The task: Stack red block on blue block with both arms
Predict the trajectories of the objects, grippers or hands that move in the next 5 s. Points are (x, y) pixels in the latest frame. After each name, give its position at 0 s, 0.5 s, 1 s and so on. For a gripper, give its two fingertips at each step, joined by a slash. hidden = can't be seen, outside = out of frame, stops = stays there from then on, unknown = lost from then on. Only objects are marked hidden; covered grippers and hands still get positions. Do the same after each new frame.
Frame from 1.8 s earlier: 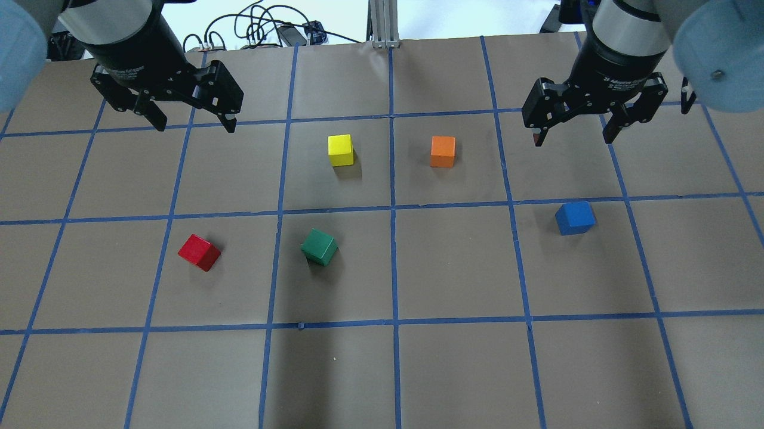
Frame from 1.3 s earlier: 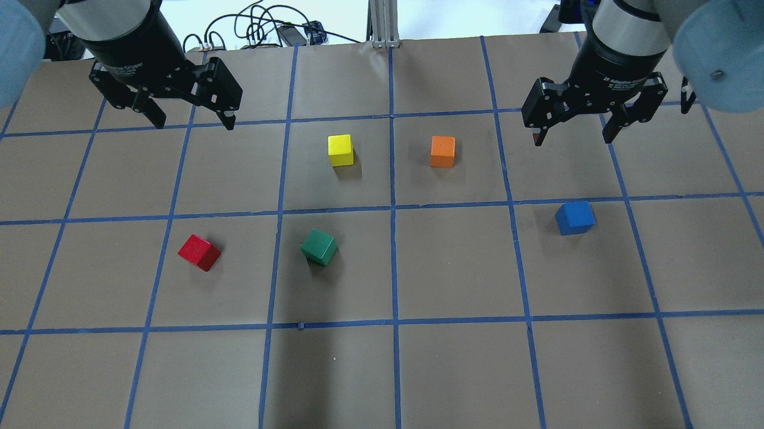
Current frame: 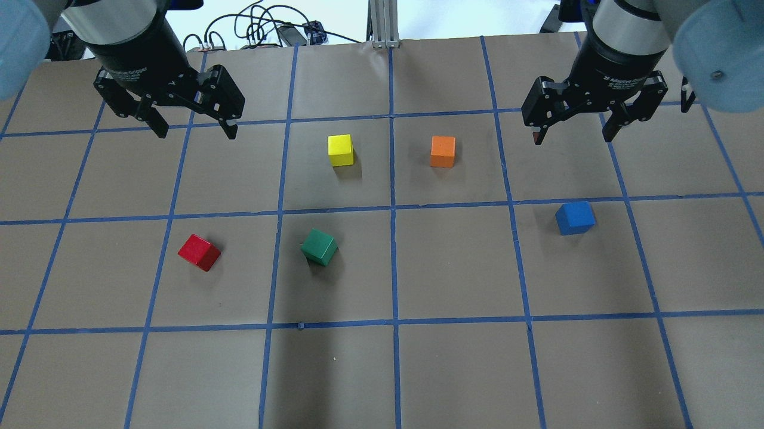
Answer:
red block: (199, 253) (199, 253) (199, 253) (199, 253) (199, 253) (199, 253) (200, 253) (213, 235) (242, 206) (301, 184) (359, 185)
robot's left gripper: (169, 136)/(232, 136) (168, 158)/(230, 159) (164, 180)/(216, 185) (155, 226)/(196, 236) (167, 251)/(204, 264) (173, 248)/(209, 260) (186, 248)/(213, 258) (191, 241)/(212, 248) (231, 199)/(255, 202) (301, 175)/(327, 174) (354, 184)/(379, 183)

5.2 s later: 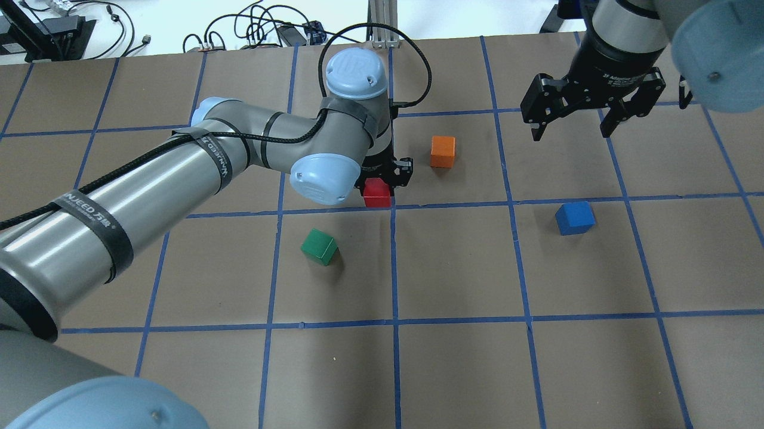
robot's left gripper: (363, 190)/(388, 189) (373, 196)/(397, 196) (369, 189)/(406, 188) (319, 161)/(363, 159) (220, 137)/(271, 139) (170, 145)/(230, 150) (170, 136)/(230, 140) stops
robot's right gripper: (538, 135)/(601, 132) (539, 134)/(602, 131) (539, 134)/(602, 131) (539, 134)/(603, 131) (533, 133)/(596, 131) (481, 124)/(537, 121) (429, 144)/(479, 141) (389, 166)/(434, 165) (372, 187)/(415, 187) (371, 193)/(412, 193) (373, 195)/(410, 195)

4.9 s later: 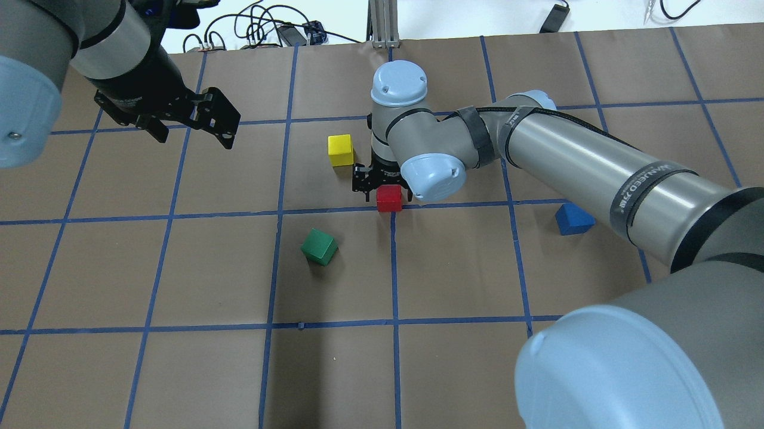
red block: (389, 197) (388, 195) (440, 176) (499, 156) (557, 152) (581, 174) (590, 191) (589, 200) (589, 205) stops
robot's right gripper: (372, 195)/(411, 195) (379, 194)/(403, 194) (394, 165)/(420, 167) (471, 138)/(500, 142) (541, 148)/(572, 150) (578, 173)/(606, 172) (580, 192)/(607, 190) (578, 202)/(605, 200) stops

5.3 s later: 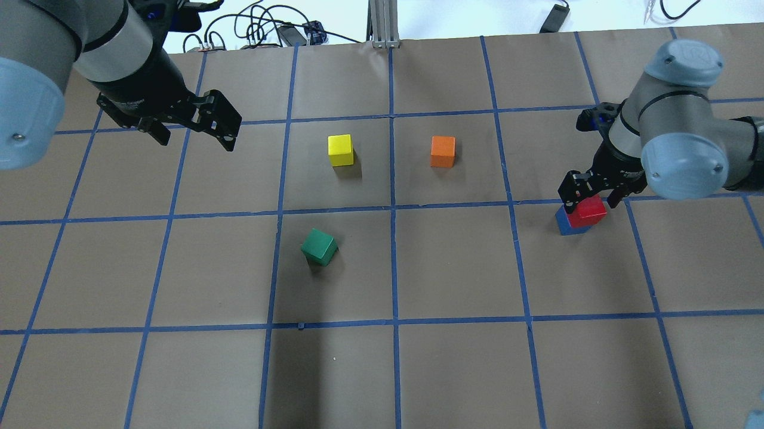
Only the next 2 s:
robot's right gripper: (572, 207)/(609, 202) (576, 195)/(622, 189) (591, 159)/(646, 153) (550, 142)/(611, 135) (537, 146)/(599, 141)

